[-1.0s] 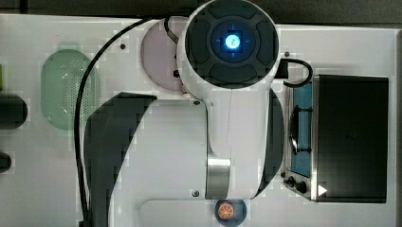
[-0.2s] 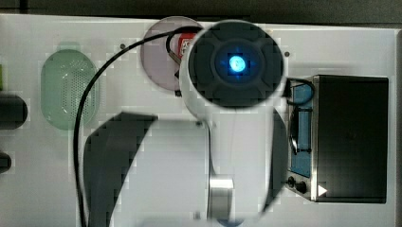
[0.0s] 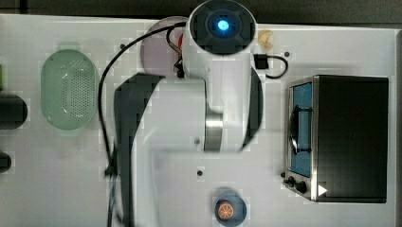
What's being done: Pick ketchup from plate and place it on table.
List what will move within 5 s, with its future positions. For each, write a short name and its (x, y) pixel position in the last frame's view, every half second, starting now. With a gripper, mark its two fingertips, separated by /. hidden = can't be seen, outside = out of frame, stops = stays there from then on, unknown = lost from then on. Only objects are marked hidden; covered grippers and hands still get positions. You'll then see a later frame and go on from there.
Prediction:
red ketchup bottle: (189, 63) (189, 63) hidden hidden hidden hidden (190, 64) hidden hidden (246, 89) hidden
gripper: (220, 102)/(190, 79) (211, 99)/(184, 88) (205, 87)/(178, 80) (201, 65)/(175, 61) (203, 65)/(179, 61) (201, 62)/(181, 59) (200, 60)/(183, 57) (206, 65)/(185, 60) (240, 62)/(213, 53) (250, 114)/(227, 104) (228, 143)/(209, 136)

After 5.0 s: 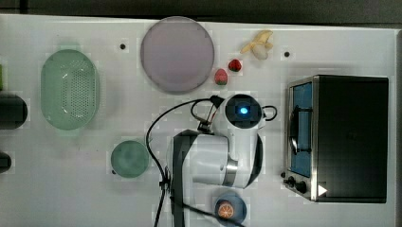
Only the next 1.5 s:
gripper: (230, 141)/(211, 134) (224, 140)/(202, 133) (231, 128)/(205, 118) (238, 112)/(209, 90)

